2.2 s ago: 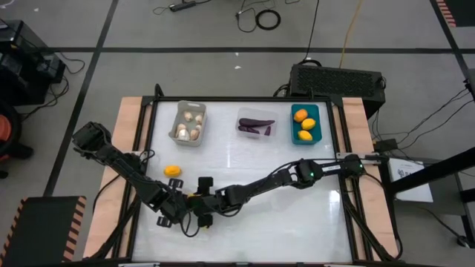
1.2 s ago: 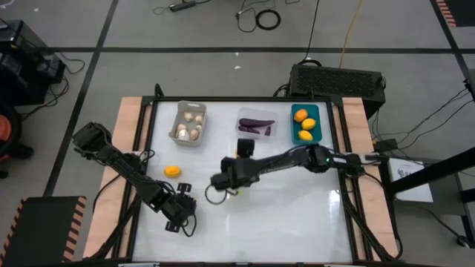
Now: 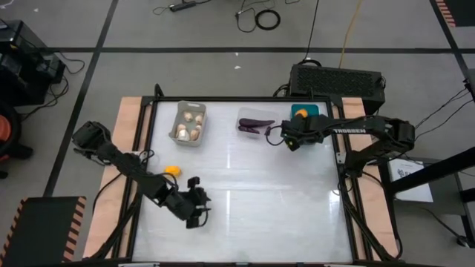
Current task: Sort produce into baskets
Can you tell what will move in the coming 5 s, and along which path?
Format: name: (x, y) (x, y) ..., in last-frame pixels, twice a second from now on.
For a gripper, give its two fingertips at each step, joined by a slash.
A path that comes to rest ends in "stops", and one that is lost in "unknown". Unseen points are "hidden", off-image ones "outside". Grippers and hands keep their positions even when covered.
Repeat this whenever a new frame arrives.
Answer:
yellow lemon: (172, 171) (172, 171) hidden hidden hidden hidden hidden (258, 148) (268, 144) (285, 139) (302, 133)
robot's left gripper: (211, 202)/(211, 210) (186, 181)/(188, 189) (169, 169)/(172, 177) (163, 161)/(168, 174) (169, 162)/(174, 175) (172, 169)/(176, 182) (180, 174)/(182, 182) (241, 160)/(241, 169) (285, 136)/(287, 144) (305, 125)/(309, 130) (308, 126)/(311, 132)
robot's right gripper: (301, 135)/(310, 129) (302, 134)/(312, 125) (283, 138)/(292, 129) (278, 155)/(287, 145) (278, 158)/(287, 148) (278, 172)/(286, 161) (264, 212)/(271, 199) (260, 232)/(265, 219) (261, 223)/(266, 211) (268, 221)/(273, 208) (267, 218)/(273, 206)

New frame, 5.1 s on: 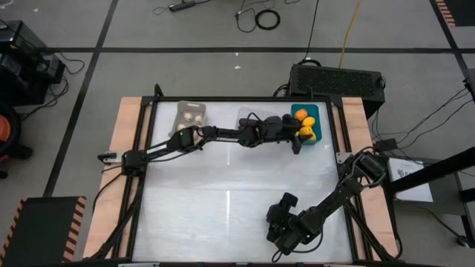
robot's left gripper: (308, 128)/(311, 135) (308, 128)/(313, 139) (295, 135)/(299, 146) (269, 132)/(271, 147) (234, 133)/(237, 151) (202, 152)/(206, 168) (192, 151)/(194, 165) (192, 149)/(193, 161) stops
robot's right gripper: (267, 218)/(273, 206) (267, 218)/(273, 206) (265, 218)/(270, 204) (269, 192)/(273, 177) (285, 174)/(287, 157) (294, 160)/(295, 151) (291, 157)/(291, 156) stops

